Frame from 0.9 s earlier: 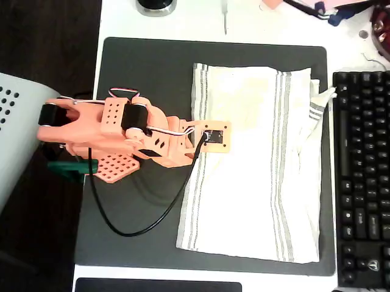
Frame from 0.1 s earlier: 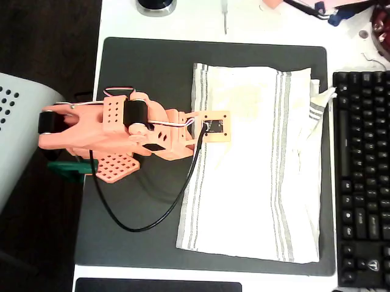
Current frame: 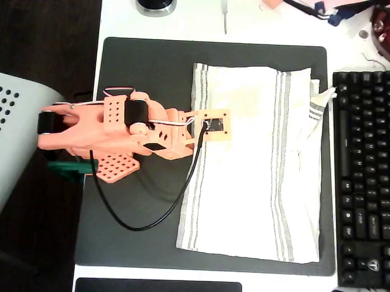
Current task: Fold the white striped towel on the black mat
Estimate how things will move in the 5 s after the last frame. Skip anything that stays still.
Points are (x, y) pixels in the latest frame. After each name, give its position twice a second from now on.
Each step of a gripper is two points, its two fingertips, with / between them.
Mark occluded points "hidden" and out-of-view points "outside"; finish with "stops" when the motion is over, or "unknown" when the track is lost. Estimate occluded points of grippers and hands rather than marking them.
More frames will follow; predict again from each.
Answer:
white striped towel: (253, 163) (253, 163) (253, 163) (253, 163) (253, 163) (253, 163) (253, 163) (252, 162) (250, 129) (250, 124) (254, 155)
orange robot gripper: (193, 141)/(193, 135) (201, 114)/(200, 108) (219, 71)/(217, 63) (237, 50)/(232, 37) (248, 64)/(242, 48) (254, 74)/(248, 58) (253, 75)/(249, 63) (252, 75)/(250, 69) (257, 43)/(255, 38) (271, 52)/(271, 47) (259, 130)/(260, 124)

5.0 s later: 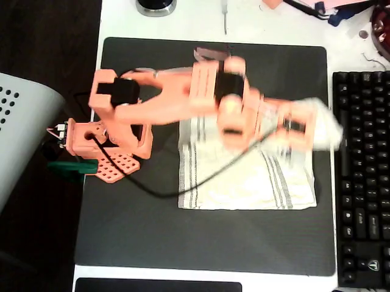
white striped towel: (254, 155) (253, 172) (253, 172) (251, 169) (250, 165) (252, 166) (255, 167) stops
orange robot gripper: (259, 130)/(260, 124) (238, 214)/(241, 206) (226, 160)/(227, 150) (219, 134)/(220, 125) (236, 129)/(236, 123) (266, 132)/(266, 126) (254, 135)/(255, 129) (212, 139)/(213, 133) (206, 141)/(206, 135) (199, 142)/(199, 136) (193, 144)/(193, 138)

